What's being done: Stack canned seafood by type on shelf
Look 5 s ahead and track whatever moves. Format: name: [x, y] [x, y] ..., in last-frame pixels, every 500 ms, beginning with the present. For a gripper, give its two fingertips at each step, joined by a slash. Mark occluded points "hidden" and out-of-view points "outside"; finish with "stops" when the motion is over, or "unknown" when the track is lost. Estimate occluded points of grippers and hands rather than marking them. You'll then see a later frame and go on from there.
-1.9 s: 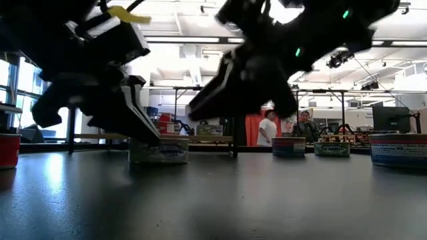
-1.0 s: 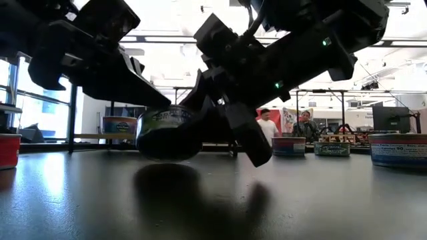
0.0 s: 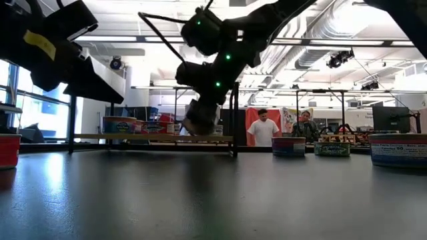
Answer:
green tuna can: [199, 124] [201, 126] [203, 128] stops
left gripper: [121, 104]/[124, 99] [124, 98]/[127, 93] [127, 91]/[131, 87] [156, 96]/[159, 92] [200, 110]/[203, 107] [208, 112]/[211, 109] [205, 127]/[209, 124] [212, 118]/[214, 115] [216, 115]/[218, 113] stops
right gripper: [188, 127]/[207, 125] [229, 105]/[250, 102] [269, 82]/[294, 79] [294, 69]/[320, 65] outside [374, 129]/[372, 125] [360, 122]/[355, 117] [344, 112]/[339, 107] [326, 102]/[321, 97] [321, 98]/[317, 94] [325, 88]/[322, 85]

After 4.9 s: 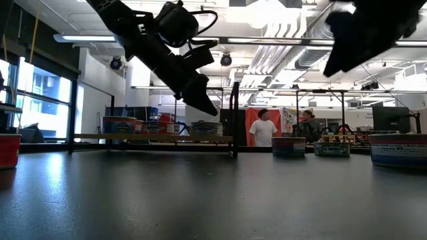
blue can with red stripes: [289, 147] [289, 147] [289, 147] [278, 148] [227, 145] [122, 142] [58, 147] [92, 147] [129, 147] [139, 147] [144, 138]
left gripper: [216, 116]/[218, 113] [216, 116]/[218, 113] [216, 115]/[219, 112] [204, 65]/[207, 60] [177, 43]/[181, 38] [131, 77]/[135, 73] [49, 115]/[67, 116] [64, 133]/[83, 125] [115, 146]/[126, 129] [139, 145]/[144, 131] [150, 131]/[153, 127]
right gripper: [328, 77]/[324, 73] [317, 135]/[314, 131] [290, 143]/[288, 139] [278, 140]/[275, 136] [223, 133]/[220, 129] [174, 117]/[172, 113] [223, 108]/[220, 103] [230, 110]/[228, 105] stops

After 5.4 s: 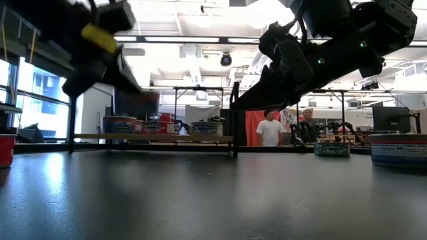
blue can with red stripes: [137, 104] [135, 108] [133, 112] stops
red tuna can: [3, 151] [3, 151] [3, 151] [3, 151] [3, 151] [9, 152] [73, 151] [153, 149] [152, 149] [150, 149] [161, 149]
left gripper: [138, 95]/[141, 91] [139, 101]/[142, 98] [140, 107]/[143, 105] [140, 95]/[143, 93] [108, 78]/[119, 73] [48, 101]/[65, 95] [81, 121]/[88, 118] [155, 113]/[160, 109] [160, 135]/[165, 128] [161, 143]/[164, 135] [163, 147]/[165, 139]

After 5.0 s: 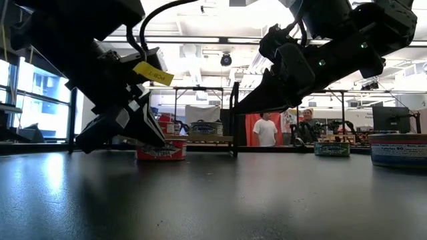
red tuna can: [161, 149] [152, 146] [159, 127] [166, 109] [167, 108] [164, 120] stops
left gripper: [163, 147]/[165, 139] [149, 142]/[155, 135] [158, 123]/[163, 117] [166, 104]/[170, 100] [169, 104]/[172, 102] [168, 115]/[171, 113] [171, 110]/[173, 108] [173, 78]/[177, 75] [94, 71]/[99, 67] [13, 84]/[19, 79] outside

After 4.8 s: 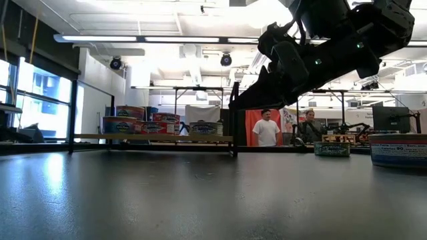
green tuna can with gold lid: hidden [20, 151] [91, 149] [97, 147] [111, 141] [124, 135] [158, 111] [189, 114] [186, 127] [161, 135] [151, 134]
left gripper: outside [18, 124]/[27, 119] [110, 90]/[119, 85] [94, 125]/[109, 119] [104, 128]/[114, 122] [115, 131]/[119, 125] [153, 107]/[157, 101] [183, 105]/[197, 97] [172, 97]/[206, 88] [142, 74]/[190, 73] [147, 71]/[151, 68]
right gripper: [231, 110]/[228, 105] [231, 110]/[228, 105] [231, 110]/[228, 106] [232, 111]/[229, 106] [232, 111]/[229, 106] [232, 111]/[229, 106] [233, 111]/[230, 107] [235, 116]/[232, 111] [236, 122]/[233, 117] [236, 122]/[233, 117] [237, 118]/[234, 113]

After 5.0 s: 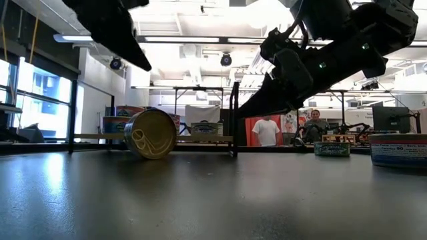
green tuna can with gold lid: [151, 134] [166, 135] [183, 124] [208, 78] [178, 61] [174, 69] [183, 82] [223, 102] [230, 99] [227, 72] [232, 74]
left gripper: [147, 71]/[151, 68] [166, 116]/[168, 111] [185, 120]/[181, 116] [205, 67]/[197, 74] [175, 50]/[168, 66] [165, 61]/[160, 71] [178, 83]/[173, 86] [171, 85]/[157, 104] [202, 50]/[186, 92] [228, 60]/[214, 101] [232, 54]/[216, 83]
right gripper: [237, 118]/[234, 113] [237, 118]/[234, 113] [238, 125]/[235, 121] [228, 131]/[227, 132] [185, 58]/[193, 80] [175, 63]/[187, 81] [184, 77]/[196, 94] [224, 97]/[236, 112] [232, 91]/[240, 111] [230, 62]/[234, 85] [235, 65]/[238, 90]

